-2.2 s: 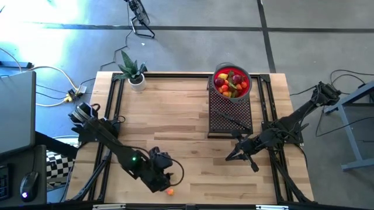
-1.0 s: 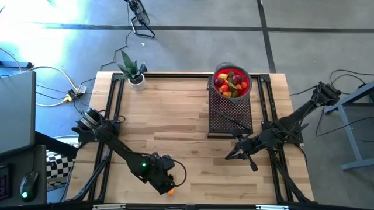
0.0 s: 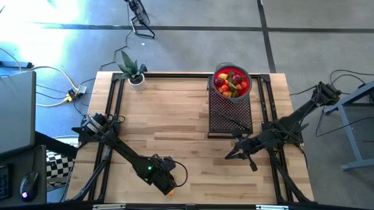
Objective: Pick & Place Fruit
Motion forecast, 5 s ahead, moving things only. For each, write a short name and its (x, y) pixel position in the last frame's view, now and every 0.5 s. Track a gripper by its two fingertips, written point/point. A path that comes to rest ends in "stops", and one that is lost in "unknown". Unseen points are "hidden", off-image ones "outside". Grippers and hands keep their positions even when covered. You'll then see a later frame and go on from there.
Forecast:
robot's left gripper: (166, 168)/(172, 176) (167, 169)/(173, 178) (167, 169)/(173, 177) (168, 170)/(172, 176) (167, 170)/(172, 176) (169, 172)/(171, 175) (170, 173)/(170, 174) (170, 174)/(170, 174) (180, 171)/(180, 171) (192, 157)/(192, 157) (202, 133)/(202, 133)
robot's right gripper: (226, 159)/(226, 159) (226, 159)/(226, 159) (226, 159)/(226, 159) (226, 159)/(226, 159) (226, 159)/(226, 159) (226, 159)/(226, 159) (226, 159)/(226, 159) (226, 159)/(226, 159) (229, 165)/(229, 165) (236, 173)/(236, 173) (237, 172)/(237, 172)

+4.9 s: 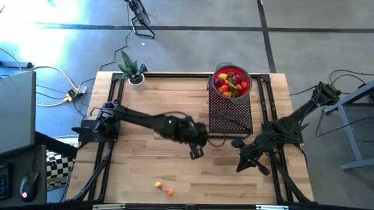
red strawberry: hidden hidden (224, 88) (225, 105) (225, 108) (225, 108) (225, 108) hidden (225, 108) stops
robot's left gripper: (200, 138)/(200, 138) (212, 107)/(212, 107) (228, 81)/(228, 81) (226, 84)/(226, 84) (220, 101)/(220, 101) (224, 119)/(224, 119) (224, 118)/(224, 118) (227, 116)/(227, 116) (216, 114)/(216, 114) (218, 110)/(218, 110) (208, 120)/(208, 120)
robot's right gripper: (237, 172)/(237, 172) (237, 172)/(237, 172) (234, 169)/(234, 169) (236, 171)/(236, 171) (240, 170)/(240, 170) (245, 169)/(245, 169) (254, 151)/(254, 151) (265, 139)/(265, 139) (273, 135)/(273, 135) (273, 135)/(273, 135) (269, 130)/(269, 130)

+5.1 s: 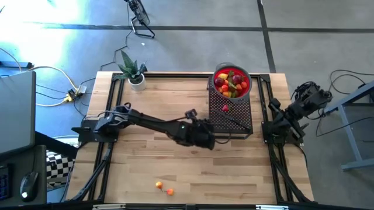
robot's left gripper: (205, 120)/(205, 120) (202, 119)/(202, 119) (211, 111)/(211, 111) (221, 110)/(221, 110) (222, 107)/(222, 108) (221, 104)/(226, 113) (224, 105)/(231, 114) (224, 102)/(231, 111) stops
robot's right gripper: (268, 129)/(268, 129) (268, 123)/(268, 123) (269, 121)/(269, 121) stops

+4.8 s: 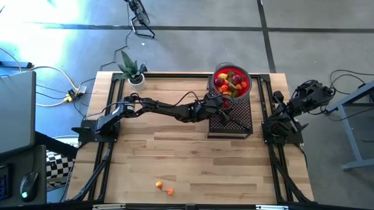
red strawberry: (226, 104) (226, 105) (227, 105) (228, 106) (228, 108) (230, 96) (233, 81) (231, 80) stops
robot's left gripper: (225, 99)/(231, 108) (227, 103)/(231, 109) (229, 107)/(232, 112) (230, 110)/(233, 115) (231, 109)/(233, 114) (237, 104)/(240, 109) (235, 79)/(238, 84) (228, 66)/(231, 70) (227, 67)/(232, 73) (226, 66)/(232, 73) (229, 71)/(234, 78)

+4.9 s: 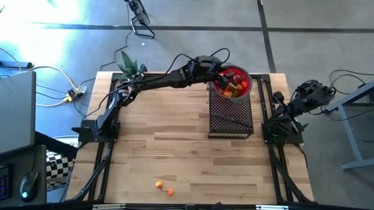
robot's left gripper: (227, 69)/(233, 75) (230, 70)/(235, 78) (228, 89)/(231, 100) (199, 102)/(199, 113) (180, 123)/(180, 135) (168, 146)/(167, 159) (164, 161)/(159, 174) (164, 161)/(159, 174) (164, 161)/(160, 174) (161, 167)/(156, 179) (159, 177)/(154, 190)
robot's right gripper: (268, 121)/(268, 121) (268, 119)/(268, 119) (269, 118)/(269, 118) (268, 116)/(268, 116) (267, 113)/(267, 113) (267, 109)/(267, 109) (263, 112)/(263, 112) (252, 127)/(252, 127) (235, 148)/(235, 148) (222, 168)/(222, 168) (219, 171)/(219, 171)

